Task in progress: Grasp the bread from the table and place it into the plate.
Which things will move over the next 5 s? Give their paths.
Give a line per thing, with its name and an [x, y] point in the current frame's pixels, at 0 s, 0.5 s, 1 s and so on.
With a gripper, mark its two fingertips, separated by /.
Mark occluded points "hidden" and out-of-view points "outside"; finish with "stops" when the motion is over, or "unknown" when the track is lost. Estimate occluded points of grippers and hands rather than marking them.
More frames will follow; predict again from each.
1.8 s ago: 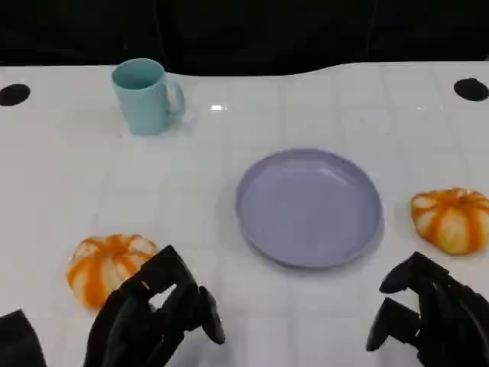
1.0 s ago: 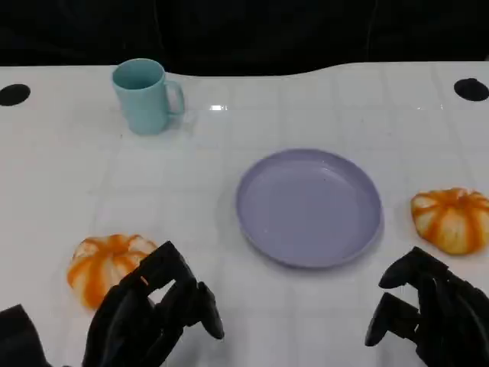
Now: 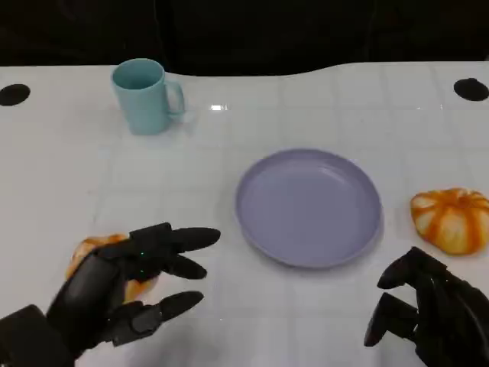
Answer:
orange striped bread bun: [113, 271] [113, 271] [113, 271] [113, 271] [113, 271] [114, 271] [117, 270] [118, 253] [144, 221] [179, 187] [230, 159]
left gripper: [202, 296]/[219, 234] [171, 301]/[194, 223] [140, 305]/[169, 212] [116, 307]/[152, 216] [107, 304]/[145, 226] [105, 301]/[141, 233] [105, 295]/[141, 238] [111, 281]/[135, 236] [139, 250]/[159, 205] [175, 217]/[191, 173] [224, 190]/[242, 147]

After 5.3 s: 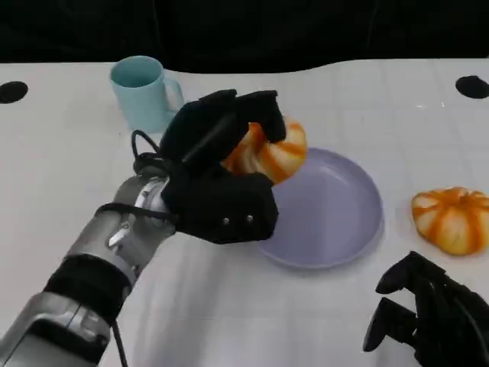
orange striped bread bun: [264, 152] [287, 161] [309, 169] [313, 181] [292, 203] [280, 215] stops
left gripper: [257, 183]/[277, 140] [278, 189]/[300, 149] [299, 195]/[323, 157] [303, 206]/[336, 159] [298, 201]/[338, 144] [291, 202]/[328, 144] [278, 213]/[308, 159] [266, 225]/[288, 174] [256, 229]/[270, 196] [227, 300]/[213, 254] [215, 343]/[193, 297]

